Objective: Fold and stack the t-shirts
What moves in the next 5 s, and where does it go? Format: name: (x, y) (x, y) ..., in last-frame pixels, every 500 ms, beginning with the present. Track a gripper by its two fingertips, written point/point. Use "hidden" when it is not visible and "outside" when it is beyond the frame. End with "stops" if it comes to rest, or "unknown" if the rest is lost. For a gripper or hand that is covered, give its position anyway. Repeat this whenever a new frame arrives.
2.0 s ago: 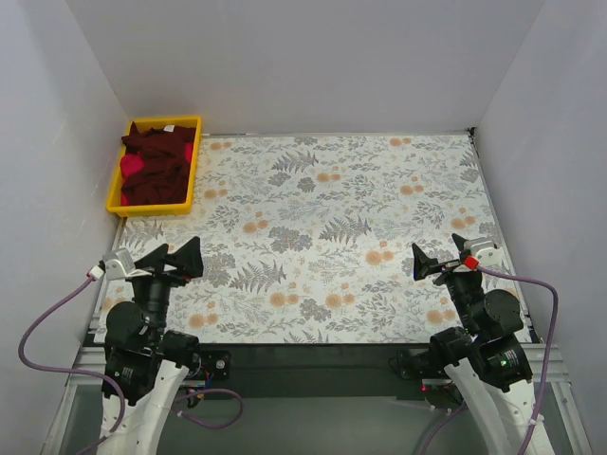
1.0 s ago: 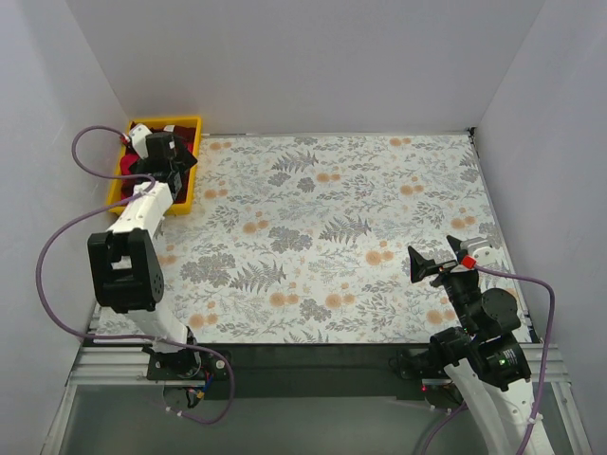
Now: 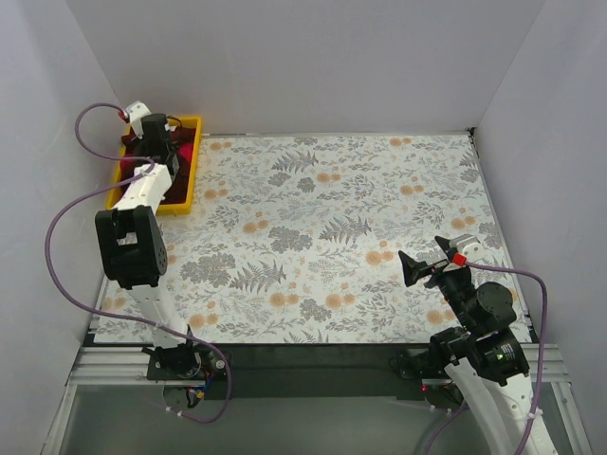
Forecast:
dark maroon t-shirt: (157, 162) (247, 132) (353, 229) (354, 231) (353, 232) (353, 232) (348, 227) (348, 229) (343, 231) (341, 226) (341, 224)
robot's left gripper: (161, 145)/(161, 145) (251, 73)/(252, 73) (276, 197)/(289, 197) (289, 256)/(309, 255) (332, 280)/(353, 282) (342, 287)/(342, 287) (250, 230)/(250, 230) (211, 189)/(211, 189) (231, 206)/(231, 206) (219, 171)/(243, 165) (241, 228)/(263, 219)
robot's right gripper: (399, 250)/(433, 236) (400, 250)/(434, 236) (399, 249)/(433, 236) (385, 237)/(417, 236) (402, 236)/(424, 246) (400, 243)/(406, 246) (434, 216)/(434, 216) (476, 184)/(476, 184) (447, 198)/(448, 198) (427, 184)/(446, 191) (370, 248)/(380, 248)

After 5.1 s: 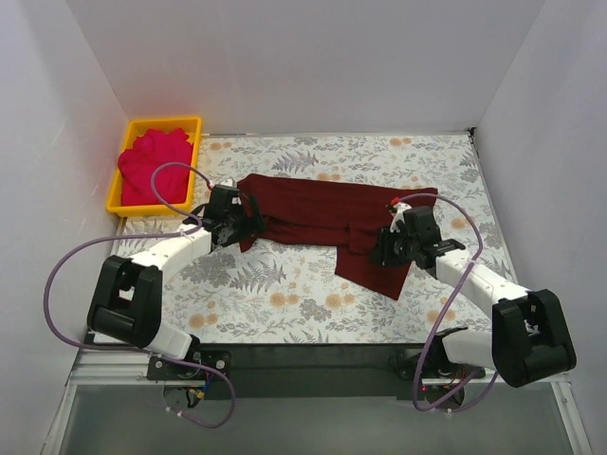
dark maroon t-shirt: (341, 224) (341, 224) (336, 229) (331, 234) stops
robot's left gripper: (244, 236)/(267, 227) (255, 244)/(257, 243) (233, 248)/(233, 248) (220, 262)/(220, 262) (214, 265)/(225, 258) (214, 267)/(225, 260) (223, 250)/(229, 246) (209, 252)/(224, 240) (208, 262)/(221, 250) (211, 262)/(224, 250) (210, 265)/(222, 255)
robot's right gripper: (369, 260)/(378, 260) (370, 276)/(379, 276) (388, 274)/(397, 276) (402, 268)/(413, 272) (396, 256)/(410, 261) (385, 231)/(397, 235) (383, 207)/(394, 212) (389, 197)/(406, 203) (389, 240)/(411, 245) (386, 255)/(411, 258) (388, 261)/(414, 263)

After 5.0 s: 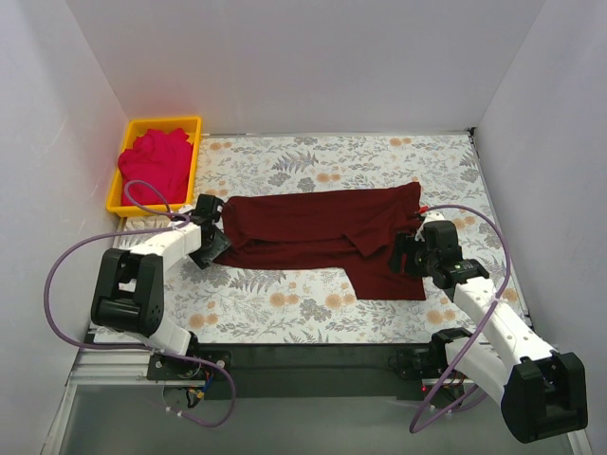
dark maroon t-shirt: (330, 235) (330, 235) (330, 235) (330, 235) (330, 235) (330, 235) (330, 234) (333, 220) (336, 207) (331, 243) (322, 273)
robot's left gripper: (211, 262)/(222, 252) (220, 257)/(220, 257) (215, 260)/(215, 260) (222, 259)/(222, 259) (225, 253)/(225, 253) (224, 252)/(224, 252) (221, 248)/(221, 248) (193, 170)/(193, 170) (108, 144)/(108, 144) (170, 124)/(170, 124) (223, 204)/(223, 204)
robot's right gripper: (388, 262)/(414, 264) (388, 261)/(415, 263) (393, 273)/(419, 276) (409, 285)/(430, 289) (411, 292)/(429, 298) (411, 292)/(419, 294) (414, 282)/(414, 282) (457, 159)/(457, 159) (572, 144)/(572, 144) (531, 80)/(531, 80) (419, 171)/(419, 171)

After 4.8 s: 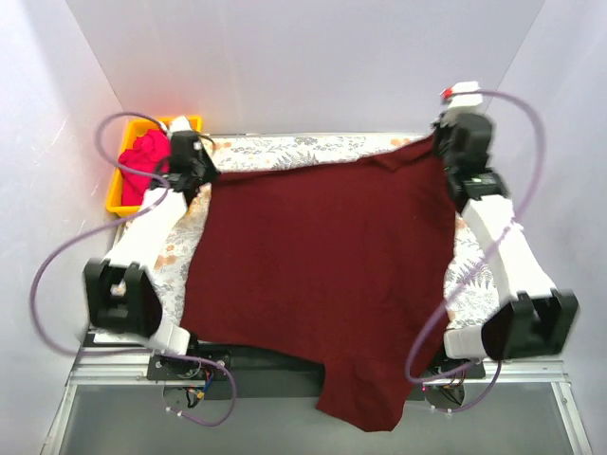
dark maroon t-shirt: (324, 267) (319, 279) (317, 274) (316, 278) (314, 285) (312, 288) (310, 290) (309, 291) stops
robot's left gripper: (213, 170)/(213, 170) (223, 195)/(223, 195) (224, 178)/(224, 178) (221, 187)/(221, 187) (217, 194)/(217, 194) (215, 206)/(215, 206) (213, 217)/(213, 217) (210, 219)/(210, 219) (210, 227)/(210, 227) (207, 226)/(207, 226) (205, 224)/(205, 224)
robot's right gripper: (444, 132)/(444, 132) (417, 167)/(417, 167) (417, 165)/(417, 165) (420, 188)/(420, 188) (416, 223)/(416, 223) (415, 241)/(415, 241) (410, 253)/(410, 253) (410, 259)/(410, 259) (405, 285)/(405, 285) stops

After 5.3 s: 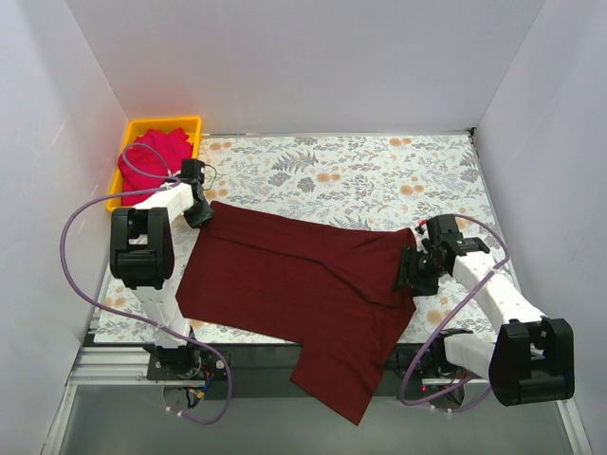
robot's left gripper: (201, 225)/(204, 223) (208, 200)/(222, 194) (221, 217)/(229, 214) (219, 220)/(222, 219) (220, 210)/(223, 209) (213, 204)/(234, 193) (210, 236)/(235, 226) (202, 245)/(226, 234) stops
robot's right gripper: (392, 287)/(409, 293) (408, 228)/(419, 236) (404, 221)/(412, 230) (413, 235)/(413, 235) (421, 232)/(421, 232) (422, 217)/(434, 224) (351, 266)/(375, 257) (343, 272)/(364, 257) (354, 261)/(374, 245) (360, 248)/(381, 233) (366, 241)/(386, 227)

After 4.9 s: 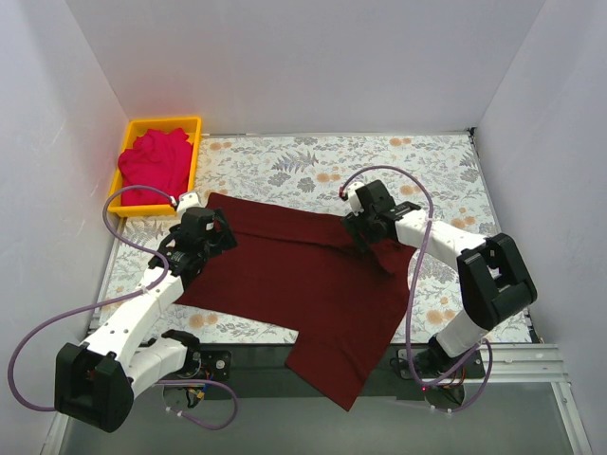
robot's left gripper: (206, 244)/(230, 235) (207, 245)/(232, 236) (207, 246)/(232, 236) (208, 246)/(232, 237) (208, 246)/(232, 237) (208, 246)/(233, 237) (209, 247)/(234, 238) (210, 247)/(234, 238) (211, 247)/(235, 239) (213, 248)/(237, 239) (266, 265)/(283, 259)
robot's right gripper: (361, 242)/(381, 227) (363, 232)/(380, 220) (350, 252)/(358, 245) (350, 259)/(358, 251) (355, 256)/(355, 256) (349, 260)/(349, 260) (350, 274)/(351, 273) (344, 275)/(344, 275) (327, 281)/(328, 281) (336, 262)/(351, 259) (383, 272)/(395, 276)

